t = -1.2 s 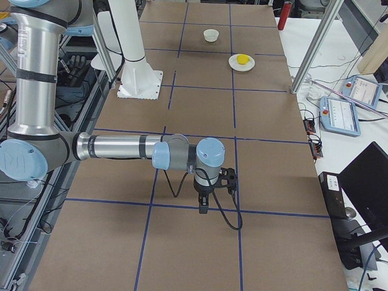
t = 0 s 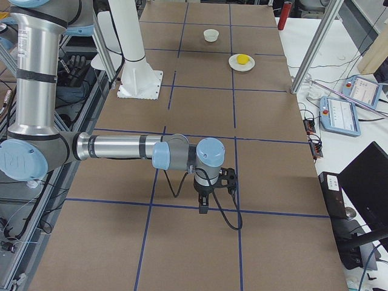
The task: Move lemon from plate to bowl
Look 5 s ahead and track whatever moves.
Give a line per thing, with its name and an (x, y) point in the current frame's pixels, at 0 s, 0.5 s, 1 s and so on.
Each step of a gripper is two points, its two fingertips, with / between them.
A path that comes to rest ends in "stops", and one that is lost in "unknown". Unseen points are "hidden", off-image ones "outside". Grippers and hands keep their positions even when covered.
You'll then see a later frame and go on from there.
yellow lemon: (242, 59) (242, 59) (242, 59) (242, 59) (242, 59) (242, 59) (243, 59) (246, 49) (233, 40) (219, 32) (212, 29)
right gripper: outside outside outside (244, 51)/(245, 46) (244, 57)/(245, 52) (243, 60)/(244, 55) (242, 63)/(243, 58) (245, 52)/(246, 48) (232, 43)/(233, 38) (218, 35)/(219, 31) (210, 32)/(212, 28)

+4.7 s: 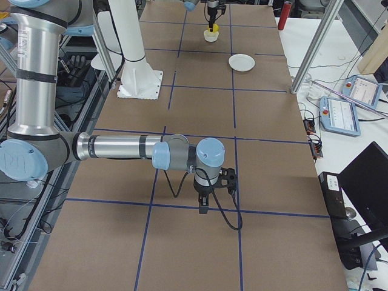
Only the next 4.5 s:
right gripper: (211, 32)/(212, 27) (210, 32)/(211, 28) (210, 34)/(211, 29) (209, 34)/(211, 29) (213, 25)/(214, 20) (218, 12)/(219, 8) outside outside outside outside

